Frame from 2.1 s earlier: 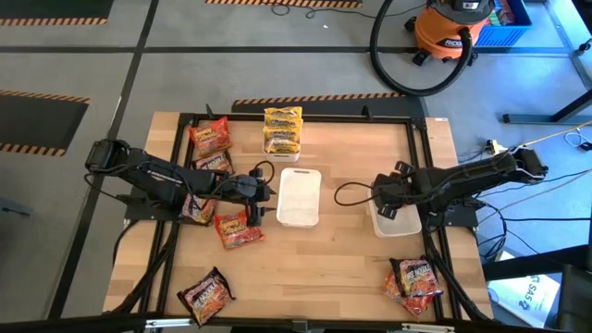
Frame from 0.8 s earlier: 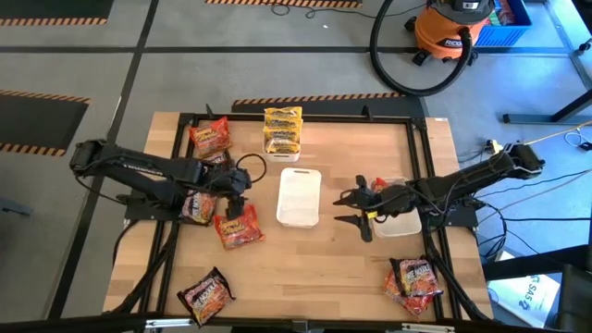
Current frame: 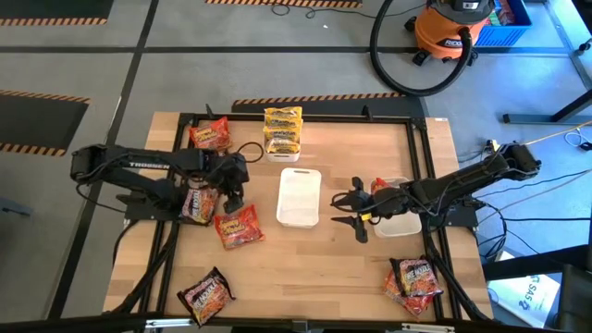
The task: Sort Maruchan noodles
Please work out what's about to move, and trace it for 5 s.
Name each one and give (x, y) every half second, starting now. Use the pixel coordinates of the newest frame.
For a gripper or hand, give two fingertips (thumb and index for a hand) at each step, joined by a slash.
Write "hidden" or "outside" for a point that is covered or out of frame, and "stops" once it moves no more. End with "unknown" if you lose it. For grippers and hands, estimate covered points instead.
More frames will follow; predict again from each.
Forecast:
red noodle packet: (239, 228) (239, 228) (239, 228) (239, 228) (244, 226) (251, 225) (259, 223) (271, 221) (281, 220) (284, 218) (287, 215)
robot's left gripper: (239, 192)/(243, 205) (239, 195)/(243, 210) (234, 208)/(238, 221) (234, 218)/(237, 228) (236, 227)/(238, 234) (243, 222)/(244, 230) (253, 219)/(253, 229) (270, 211)/(270, 222) (280, 213)/(280, 225) (285, 209)/(285, 220) (286, 208)/(286, 220)
robot's right gripper: (331, 219)/(331, 207) (331, 219)/(331, 207) (331, 219)/(331, 207) (331, 219)/(331, 207) (331, 219)/(331, 207) (330, 218)/(330, 206) (321, 225)/(321, 205) (307, 226)/(308, 206) (295, 224)/(298, 205) (292, 227)/(294, 209) (293, 222)/(293, 216)

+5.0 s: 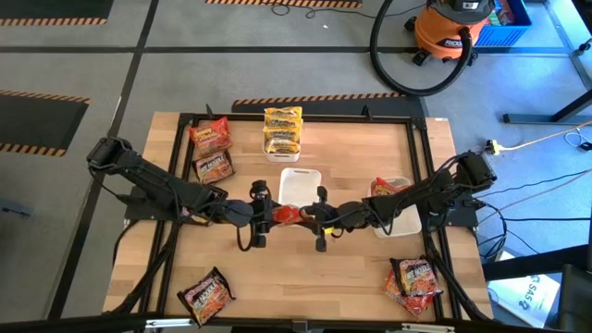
red noodle packet: (287, 215) (290, 211) (298, 205) (306, 199) (309, 197) (305, 202) (293, 205) (286, 206) (287, 201) (289, 195) (290, 196)
robot's left gripper: (286, 208)/(286, 220) (283, 205)/(283, 218) (283, 199)/(283, 217) (269, 198)/(268, 215) (276, 191)/(277, 209) (287, 198)/(285, 219) (290, 199)/(287, 220) (290, 203)/(288, 216) (289, 204)/(289, 210) (285, 197)/(285, 202) (284, 197)/(285, 203)
robot's right gripper: (293, 222)/(293, 216) (295, 219)/(295, 214) (296, 219)/(296, 214) (316, 202)/(317, 197) (318, 208)/(318, 202) (314, 209)/(314, 204) (301, 213)/(302, 208) (294, 215)/(294, 209) (301, 213)/(305, 198) (315, 213)/(323, 194) (287, 203)/(290, 183)

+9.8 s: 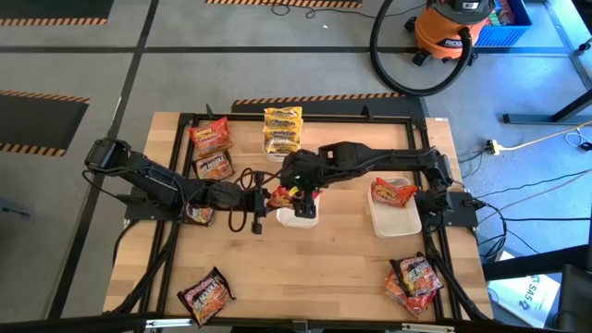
red noodle packet: (293, 197) (295, 197) (303, 195) (344, 191) (392, 193) (400, 201) (398, 203) (396, 202) (395, 201) stops
red noodle packet: (392, 192) (392, 192) (392, 192) (392, 192) (392, 192) hidden (392, 192) (392, 190) (392, 187) (391, 184) (389, 181)
robot's left gripper: (286, 201)/(286, 206) (286, 202)/(286, 206) (286, 201)/(285, 208) (282, 206)/(281, 214) stops
robot's right gripper: (291, 202)/(292, 180) (292, 209)/(291, 189) (295, 205)/(294, 198) (331, 199)/(332, 191) (376, 194)/(377, 187) (393, 206)/(395, 200) (394, 211)/(394, 205) (391, 208)/(392, 201) (389, 208)/(391, 197) (390, 198)/(392, 185) (382, 196)/(384, 183)

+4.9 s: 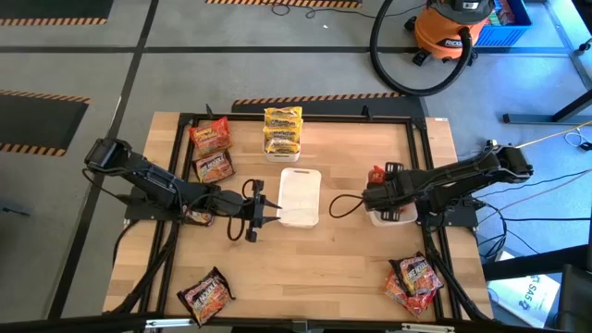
red noodle packet: (210, 137) (210, 137) (210, 137) (210, 137) (210, 137) (210, 137) (212, 138) (213, 141) (215, 142) (222, 147) (233, 155)
human hand: outside outside outside outside outside (182, 322)/(166, 315) (186, 321)/(170, 307) (186, 321)/(172, 303) (184, 322)/(173, 306) outside outside
robot's left gripper: (282, 209)/(281, 218) (282, 209)/(281, 218) (282, 193)/(283, 202) (250, 123)/(258, 134) (216, 99)/(226, 107) (207, 111)/(216, 119) (210, 122)/(217, 129) (217, 133)/(223, 138) (221, 136)/(222, 137) (229, 136)/(229, 136) (238, 143)/(238, 143)
robot's right gripper: (384, 196)/(386, 184) (385, 198)/(387, 185) (351, 192)/(354, 179) (324, 188)/(325, 175) (322, 192)/(321, 178) (322, 193)/(321, 179) (322, 193)/(320, 180) (322, 188)/(321, 175) stops

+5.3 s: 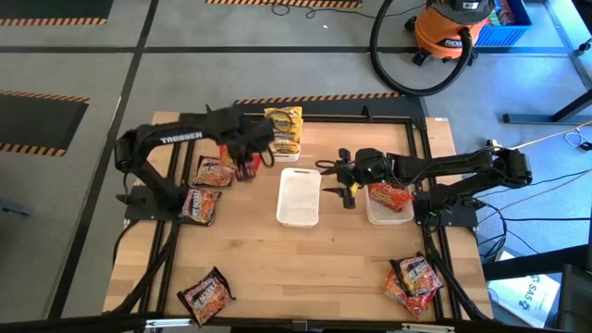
red noodle packet: (240, 160) (253, 190) (266, 203) (278, 200) (285, 195) (289, 194) (301, 191) (315, 186) (317, 190) (312, 196) (308, 201)
robot's left gripper: (244, 159)/(244, 159) (252, 186)/(252, 186) (269, 197)/(269, 197) (275, 193)/(275, 193) (280, 192)/(280, 192) (283, 193)/(283, 193) (272, 183)/(272, 192) (264, 177)/(266, 185) (267, 175)/(269, 184) (288, 190)/(287, 207) (296, 198)/(294, 215)
robot's right gripper: (322, 189)/(321, 176) (315, 215)/(313, 198) (295, 214)/(297, 197) (284, 210)/(287, 194) (277, 206)/(281, 190) (279, 202)/(280, 194) (288, 202)/(290, 194) (317, 192)/(319, 184) (319, 195)/(321, 187) (313, 203)/(314, 194) (309, 207)/(309, 198)

